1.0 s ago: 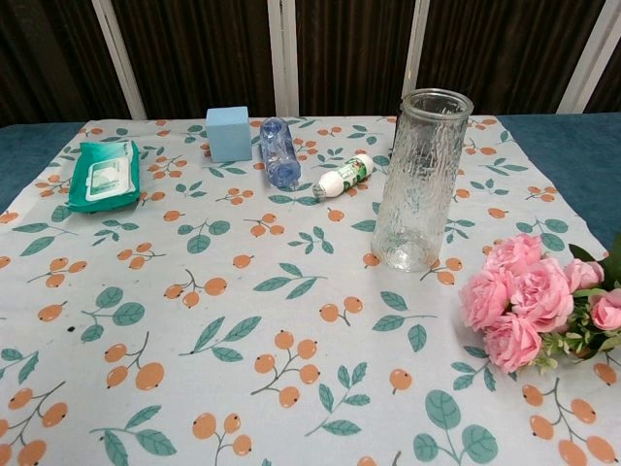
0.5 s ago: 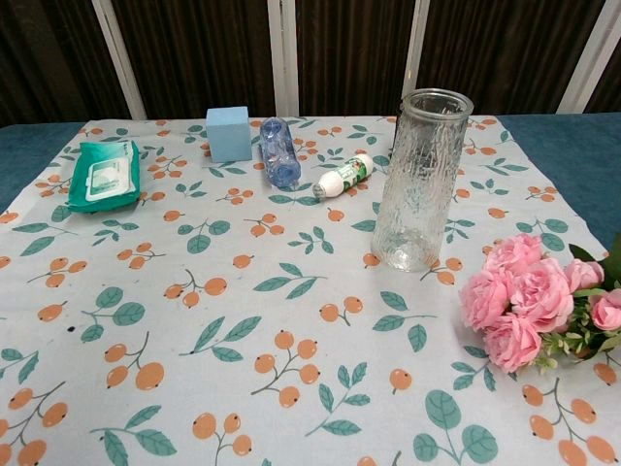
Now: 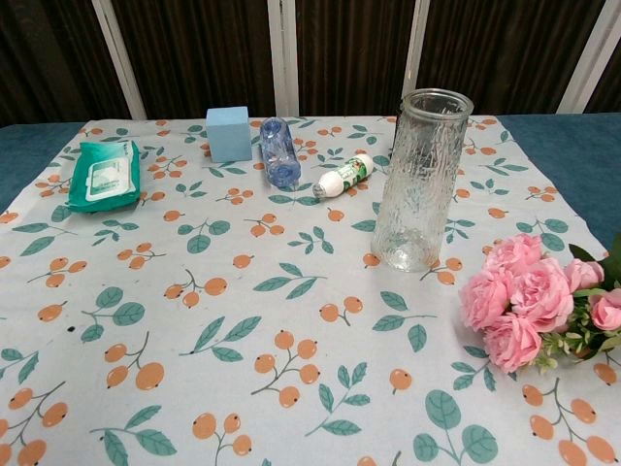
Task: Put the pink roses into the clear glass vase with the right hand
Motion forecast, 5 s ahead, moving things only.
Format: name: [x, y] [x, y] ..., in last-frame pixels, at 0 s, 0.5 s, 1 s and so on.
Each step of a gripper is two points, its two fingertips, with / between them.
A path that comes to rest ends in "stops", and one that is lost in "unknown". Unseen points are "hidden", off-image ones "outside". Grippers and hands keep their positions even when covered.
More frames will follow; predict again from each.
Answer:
pink rose bouquet: [555, 303] [555, 303] [554, 303] [550, 302] [553, 285] [593, 72] [598, 23] [496, 16] [466, 17] [475, 20] [450, 43]
robot gripper with orange fingertips: outside outside [550, 229]/[608, 334] [514, 245]/[551, 345] [518, 248]/[536, 312] outside outside outside outside outside outside

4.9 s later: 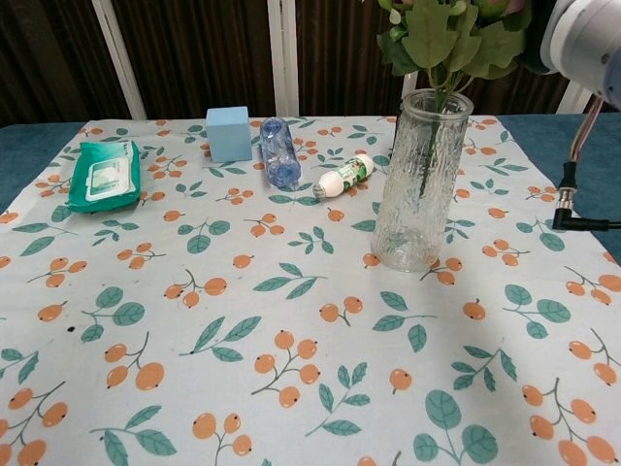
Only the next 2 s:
pink rose bouquet: [452, 41] [444, 53] [439, 67] [442, 71] [444, 71]
robot gripper with orange fingertips: outside outside [419, 0]/[409, 12] [441, 0]/[430, 15] [572, 10]/[567, 51]

